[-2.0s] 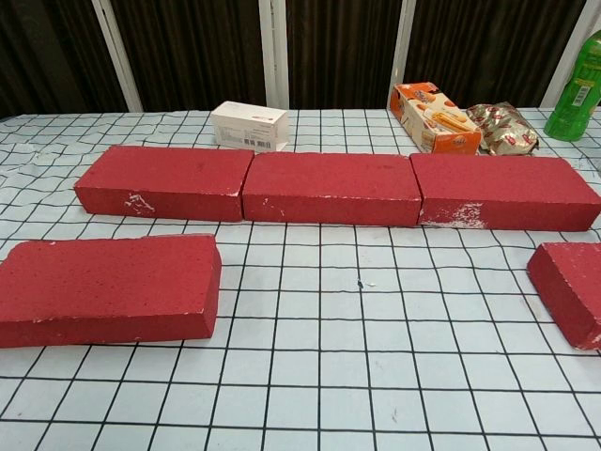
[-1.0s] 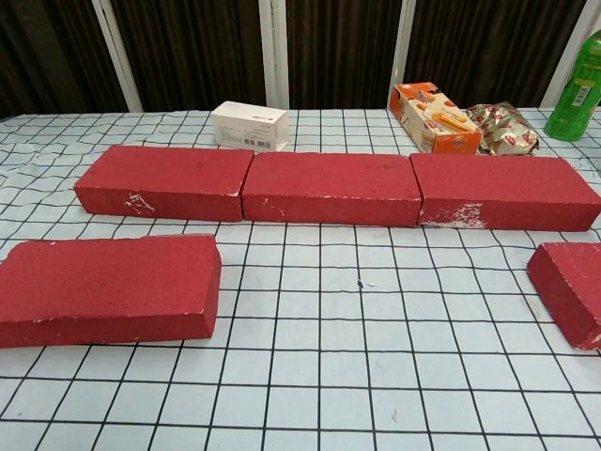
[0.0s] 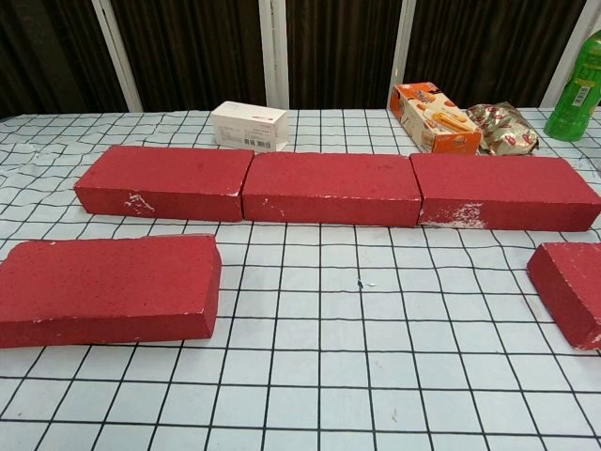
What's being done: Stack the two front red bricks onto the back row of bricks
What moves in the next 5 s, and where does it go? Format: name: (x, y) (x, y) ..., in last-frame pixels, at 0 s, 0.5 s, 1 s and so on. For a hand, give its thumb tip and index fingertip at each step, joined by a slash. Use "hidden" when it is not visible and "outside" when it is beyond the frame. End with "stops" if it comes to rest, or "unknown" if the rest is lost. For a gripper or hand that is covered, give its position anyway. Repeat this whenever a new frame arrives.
red brick with chipped edges: (575, 291) (575, 291) (575, 291) (574, 278) (559, 192) (508, 125) (457, 134) (453, 142) (458, 143) (460, 152) (454, 158)
right robot hand: outside outside outside outside (599, 207)/(580, 127) (527, 149)/(493, 82) (463, 152)/(426, 95) (451, 158)/(421, 108) (453, 159)/(426, 110) (454, 167)/(428, 119) (449, 173)/(423, 125)

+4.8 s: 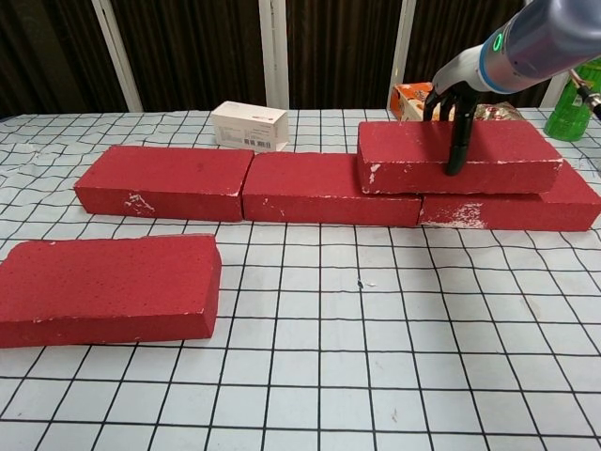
red brick with chipped edges: (457, 158) (450, 159) (446, 159) (444, 160) stops
left robot hand: outside outside outside outside outside outside outside outside (0, 287)/(52, 188) (27, 312)/(90, 208) (49, 324)/(115, 220)
right robot hand: (452, 173)/(425, 125) (444, 174)/(419, 126) (441, 174)/(416, 126) (439, 173)/(415, 122) (447, 163)/(422, 105) (508, 136)/(479, 62) outside outside outside outside outside

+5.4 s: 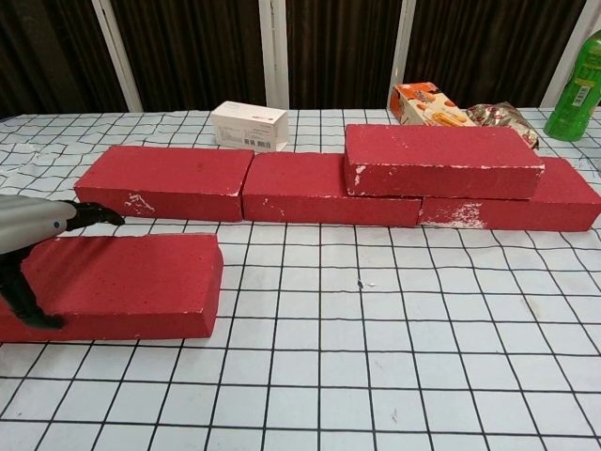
red brick: (107, 288) (108, 286) (111, 259) (123, 195) (155, 138) (206, 129) (236, 137) (244, 140) (250, 142) (254, 149) (256, 156)
left robot hand: (61, 323)/(122, 223) (64, 322)/(110, 232) (69, 293)/(107, 209) (88, 221)/(120, 148) (127, 158)/(148, 97) (179, 148)/(190, 92) (210, 156)/(219, 100) (220, 158)/(229, 103) (225, 161)/(235, 105) (231, 163)/(241, 108) (235, 163)/(248, 104)

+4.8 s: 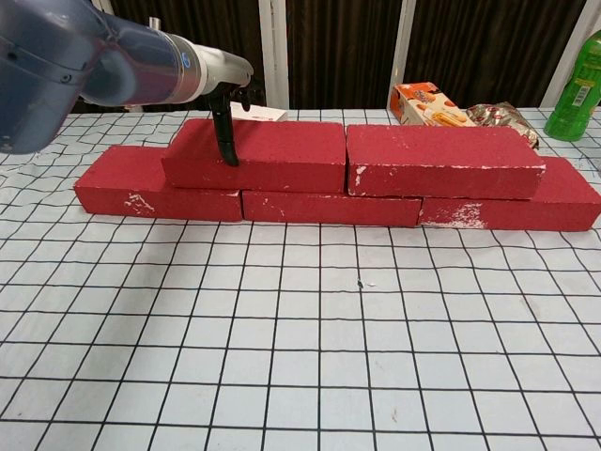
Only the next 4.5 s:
left robot hand: (235, 164)/(247, 109) (236, 160)/(250, 98) (132, 128)/(150, 66) (82, 163)/(101, 105) (111, 194)/(134, 143) (135, 201)/(159, 150) (144, 204)/(166, 151) (146, 203)/(168, 152) (106, 166)/(131, 112) outside

